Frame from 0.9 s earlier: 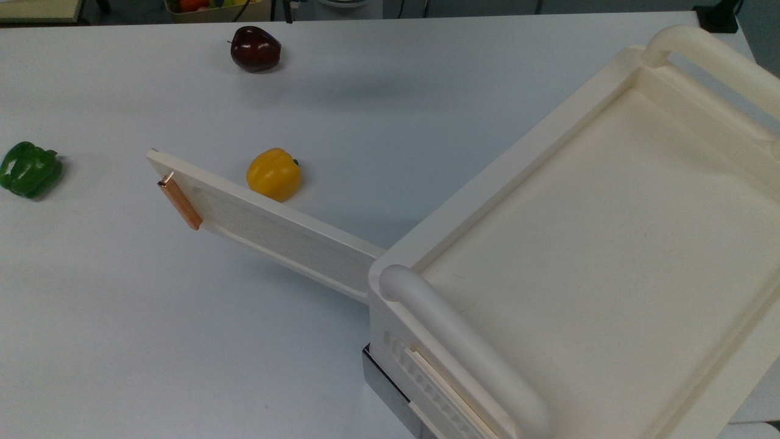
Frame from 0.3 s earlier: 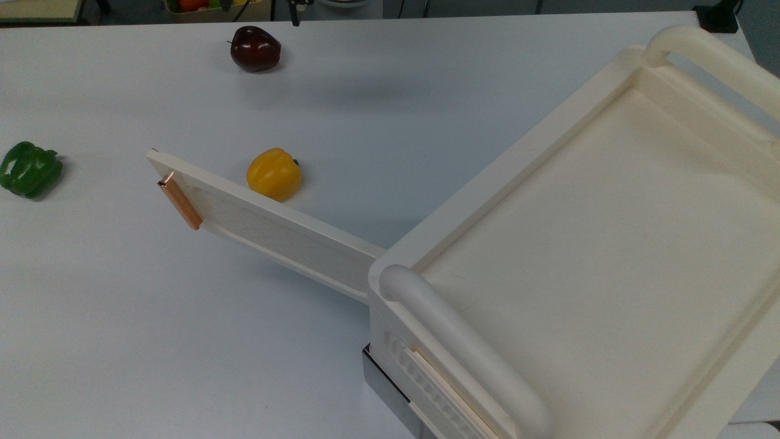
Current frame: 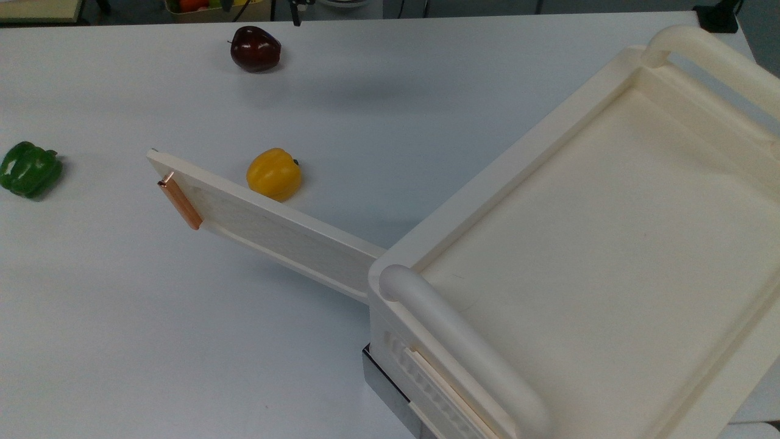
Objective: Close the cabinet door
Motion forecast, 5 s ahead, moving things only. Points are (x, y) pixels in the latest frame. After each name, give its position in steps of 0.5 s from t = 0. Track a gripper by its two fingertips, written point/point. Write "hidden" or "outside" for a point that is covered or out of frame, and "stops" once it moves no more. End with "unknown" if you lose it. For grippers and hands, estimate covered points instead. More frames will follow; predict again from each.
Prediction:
white cabinet door with copper handle: (275, 232) (275, 232) (275, 232) (275, 232) (275, 232) (275, 231) (288, 216) (317, 190) (365, 168) (438, 164) (486, 190)
gripper: (232, 9)/(296, 22) (259, 21)/(282, 25) (251, 63)/(252, 63) (174, 117)/(174, 117) (122, 178)/(122, 178) (114, 214)/(114, 214) (166, 227)/(166, 227) (248, 203)/(249, 203) (338, 182)/(339, 182) (429, 171)/(433, 171) (476, 174)/(480, 173)

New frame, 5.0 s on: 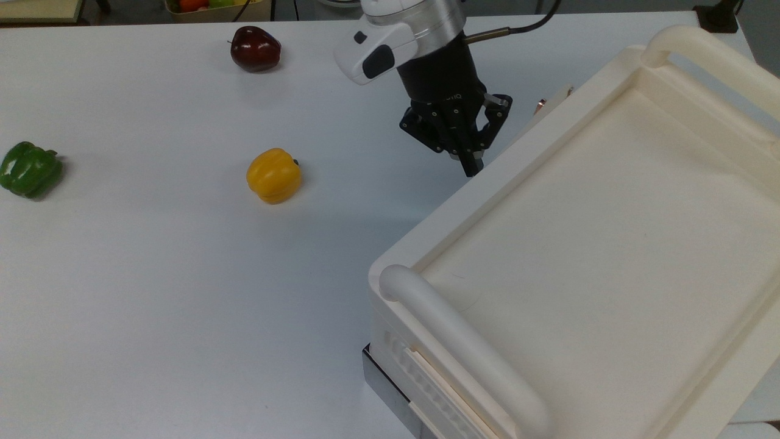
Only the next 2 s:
gripper: (475, 173)/(480, 173) (501, 184)/(506, 184) (516, 192)/(521, 192) (496, 198)/(500, 197) (379, 133)/(382, 133)

